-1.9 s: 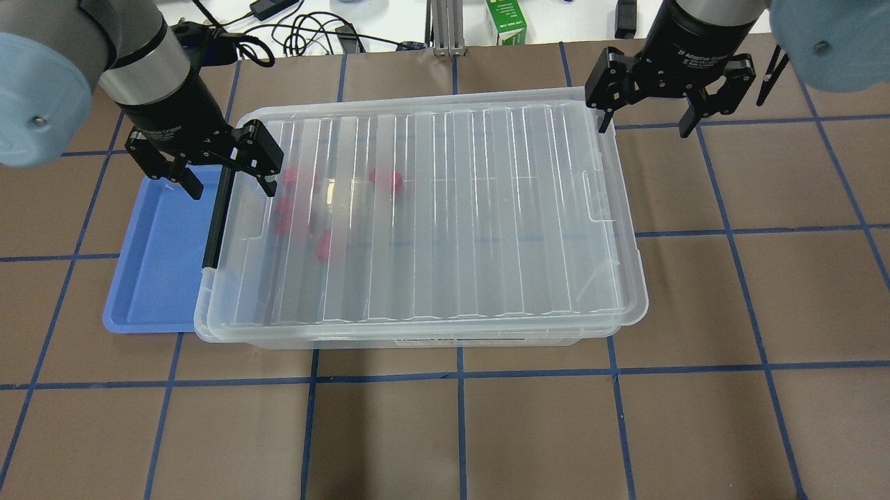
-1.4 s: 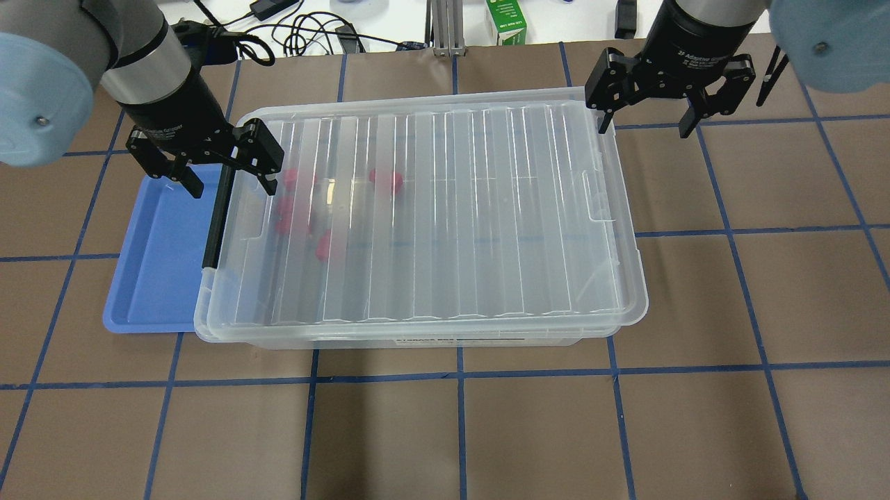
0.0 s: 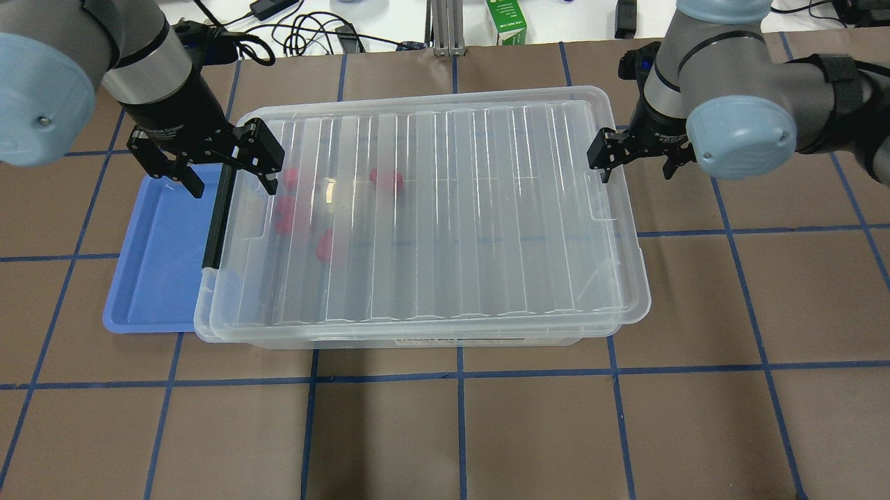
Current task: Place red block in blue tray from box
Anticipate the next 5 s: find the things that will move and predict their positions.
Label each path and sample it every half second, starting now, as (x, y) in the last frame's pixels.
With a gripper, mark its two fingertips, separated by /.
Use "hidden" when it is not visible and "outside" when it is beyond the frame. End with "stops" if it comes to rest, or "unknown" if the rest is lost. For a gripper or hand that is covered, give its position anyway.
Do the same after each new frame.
clear plastic box lid: (426, 211) (446, 208) (470, 208) (491, 209) (510, 209) (527, 208) (544, 207) (562, 208) (581, 208) (591, 208) (592, 208)
robot's left gripper: (205, 193)/(272, 189) (205, 193)/(272, 189) (206, 186)/(272, 183) (203, 186)/(270, 183) (202, 187)/(269, 184) (203, 187)/(270, 184) (206, 185)/(272, 182) (207, 182)/(272, 179) (209, 184)/(274, 180) (224, 175)/(284, 171) (254, 191)/(300, 188)
robot's right gripper: (606, 177)/(664, 174) (625, 173)/(682, 170) (649, 172)/(707, 167) (668, 173)/(727, 165) (686, 172)/(745, 163) (704, 168)/(763, 157) (726, 168)/(785, 155) (749, 170)/(809, 156) (760, 171)/(820, 157) (778, 173)/(840, 160) (783, 166)/(846, 152)

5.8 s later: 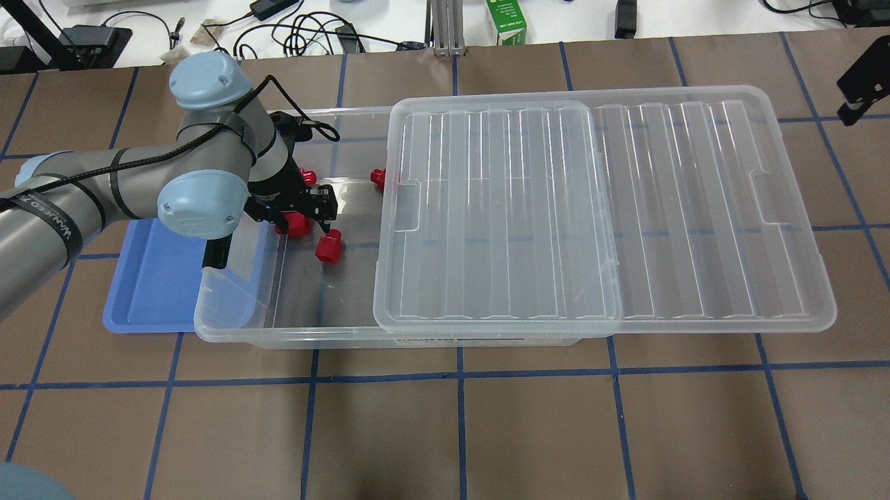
red block: (328, 246) (328, 247) (328, 248) (328, 248) (326, 247) (324, 240) (310, 205) (249, 155) (141, 157) (144, 182) (164, 211)
robot's left gripper: (288, 229)/(326, 228) (298, 239)/(335, 238) (304, 244)/(339, 243) (308, 245)/(343, 245) (313, 246)/(342, 245) (318, 241)/(335, 240) (306, 206)/(325, 205) (253, 154)/(274, 152) (139, 152)/(161, 150) (140, 187)/(159, 185) (163, 221)/(180, 219)
robot's right gripper: (845, 119)/outside (797, 120)/(881, 116) (677, 114)/(756, 118) (651, 115)/(730, 119) (651, 109)/(730, 113) (650, 105)/(728, 108) (698, 103)/(777, 98) (841, 116)/outside outside (837, 193)/outside (807, 200)/(869, 195)

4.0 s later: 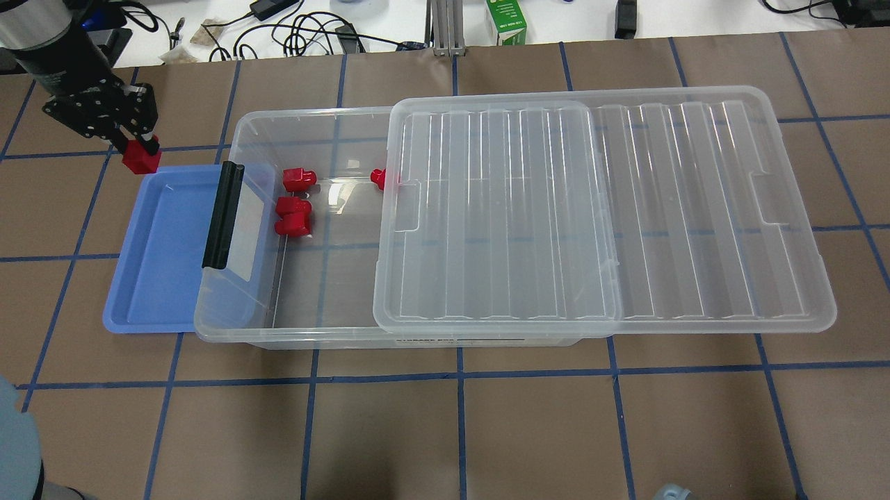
clear plastic box lid: (594, 208) (594, 208) (578, 208) (560, 208) (506, 210) (459, 211) (426, 211) stops
red block: (139, 157) (144, 182) (164, 212) (186, 242) (191, 246) stops
robot's left gripper: (139, 153)/(160, 151) (141, 187)/(160, 186) (164, 221)/(181, 219) (182, 242)/(198, 240) (183, 246)/(203, 244) (164, 231)/(207, 224) (133, 196)/(183, 187) (122, 146)/(184, 137) (189, 158)/(257, 154) (194, 187)/(263, 184) (194, 188)/(262, 185)
robot's right gripper: outside (836, 193)/outside (806, 200)/(868, 195) (765, 193)/(826, 190) (712, 185)/(773, 187) (651, 183)/(712, 183) (631, 179)/(691, 177) (645, 150)/(709, 147) (672, 134)/(749, 131) (622, 145)/(699, 141) (603, 141)/(679, 136)

